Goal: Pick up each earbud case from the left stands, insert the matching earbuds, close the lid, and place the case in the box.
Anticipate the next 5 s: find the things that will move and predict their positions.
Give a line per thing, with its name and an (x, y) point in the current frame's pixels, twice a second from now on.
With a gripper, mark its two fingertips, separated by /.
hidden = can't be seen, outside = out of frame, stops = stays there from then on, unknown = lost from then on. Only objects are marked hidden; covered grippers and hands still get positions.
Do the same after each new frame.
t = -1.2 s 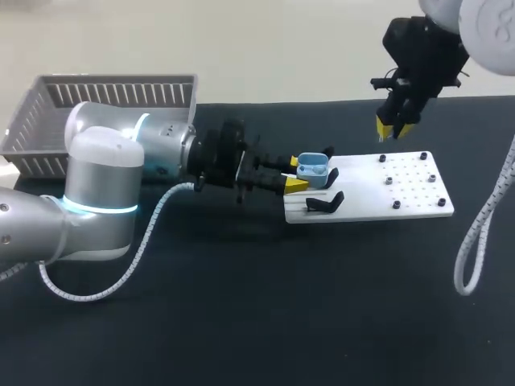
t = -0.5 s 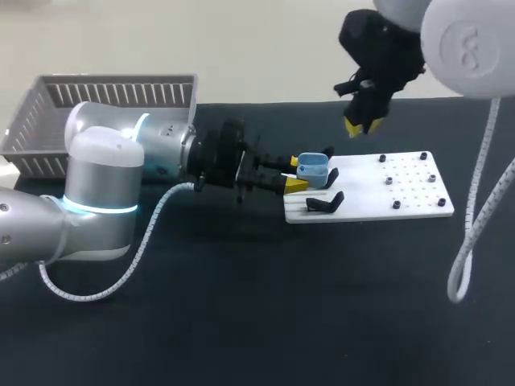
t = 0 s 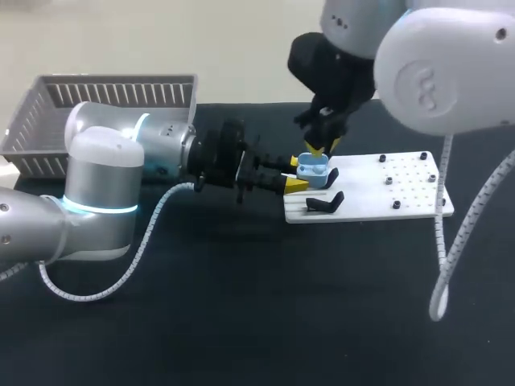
small pale earbud: (319, 157) (306, 166) stops
robot's right gripper: (318, 154)/(326, 149) (302, 164)/(310, 159) (303, 163)/(311, 158) (304, 164)/(312, 159) (304, 168)/(312, 163) (305, 165)/(313, 160) (303, 167)/(311, 163) (304, 170)/(312, 165) (304, 169)/(312, 165) (293, 172)/(320, 157) (304, 142)/(353, 127)

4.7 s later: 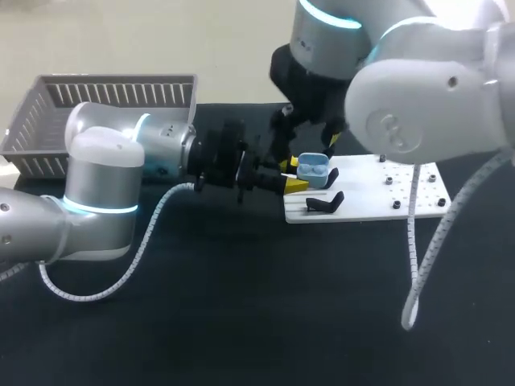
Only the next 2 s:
light blue earbud case: (312, 170) (312, 170) (312, 170) (312, 172) (298, 165)
robot's right gripper: (285, 165)/(325, 144) (313, 136)/(362, 124) (321, 144)/(369, 134) (319, 160)/(366, 148) (331, 133)/(380, 119)

